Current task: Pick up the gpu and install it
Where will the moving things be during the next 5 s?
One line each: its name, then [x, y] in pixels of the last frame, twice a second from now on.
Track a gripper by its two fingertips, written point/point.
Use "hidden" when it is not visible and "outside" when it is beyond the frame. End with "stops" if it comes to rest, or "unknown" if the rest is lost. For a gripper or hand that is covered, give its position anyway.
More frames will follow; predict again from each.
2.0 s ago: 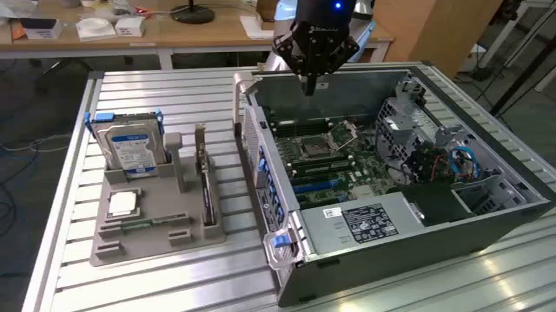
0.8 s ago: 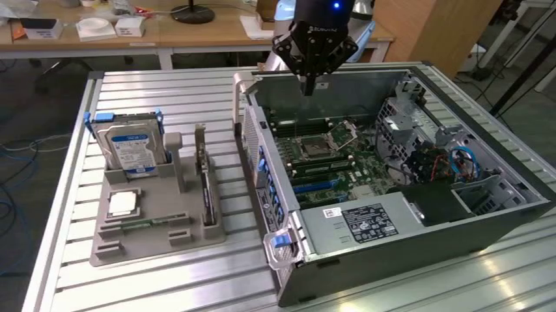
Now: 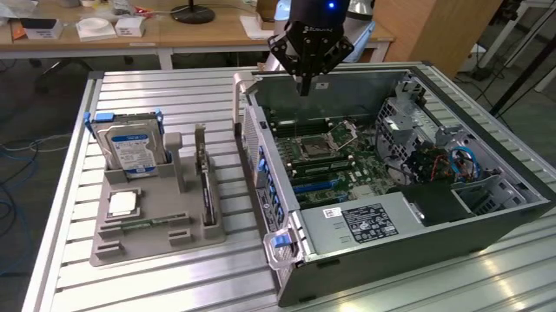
gripper: [301, 94]/[301, 94] [298, 94]/[298, 94] [293, 94]/[293, 94] [289, 95]/[288, 95] [284, 95]/[283, 95] [279, 96]/[279, 96] [275, 96]/[275, 96] [272, 96]/[271, 96] [268, 97]/[268, 97] [264, 97]/[264, 97] [260, 97]/[260, 97]

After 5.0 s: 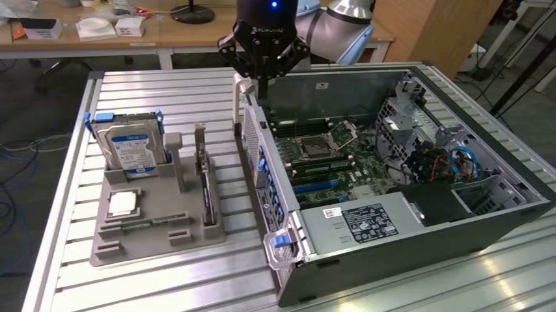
gripper: [260, 97]/[260, 97] [256, 98]/[256, 98] [252, 98]/[252, 98] [247, 99]/[247, 99] [243, 99]/[242, 99] [238, 99]/[238, 99] [233, 100]/[232, 100] [227, 100]/[227, 100] [222, 101]/[222, 101] [217, 101]/[216, 101] [212, 101]/[211, 102]

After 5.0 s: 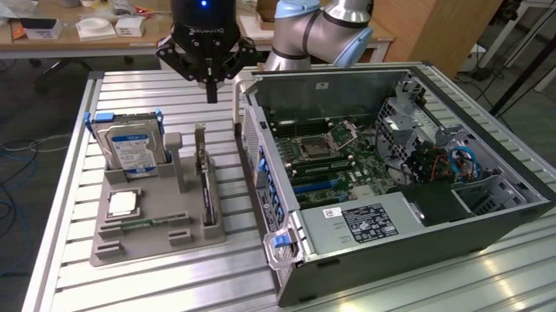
gripper: [212, 101]/[211, 102] [206, 102]/[205, 102] [204, 102]/[204, 102] [204, 102]/[203, 102] [204, 102]/[203, 102] [206, 102]/[202, 102] [211, 102]/[197, 102] stops

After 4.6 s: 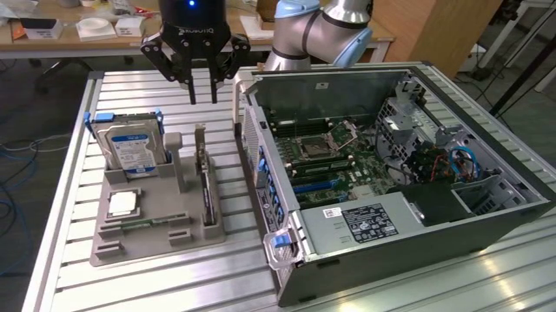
gripper: [213, 102]/[194, 102] [213, 102]/[194, 102] [214, 101]/[193, 102] [217, 101]/[190, 102] [217, 103]/[190, 105] [218, 107]/[191, 109] [218, 111]/[191, 112] [218, 114]/[192, 116] [218, 117]/[192, 119] [218, 120]/[192, 122] [218, 123]/[193, 124]

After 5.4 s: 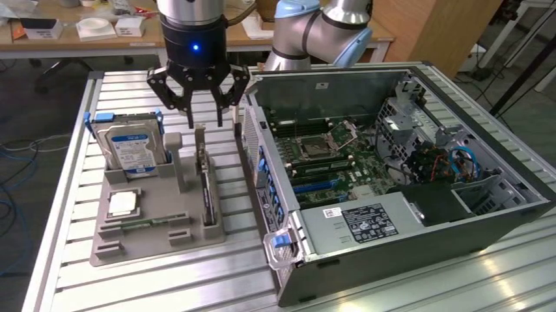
gripper: [218, 125]/[193, 127] [219, 128]/[193, 129] [219, 132]/[194, 133] [220, 140]/[195, 142] [218, 148]/[193, 150] [215, 154]/[190, 156] [216, 164]/[191, 166] [217, 170]/[192, 173] [217, 174]/[192, 177] [218, 178]/[193, 180] [218, 181]/[194, 184]

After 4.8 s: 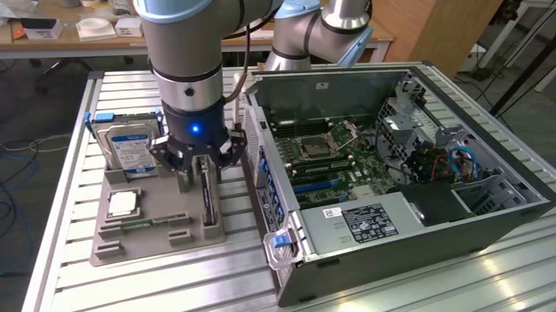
gripper: [218, 180]/[193, 182] [218, 183]/[194, 186] [218, 186]/[194, 189] [218, 189]/[195, 192] [218, 189]/[195, 192] [217, 190]/[196, 192] [214, 190]/[200, 192] stops

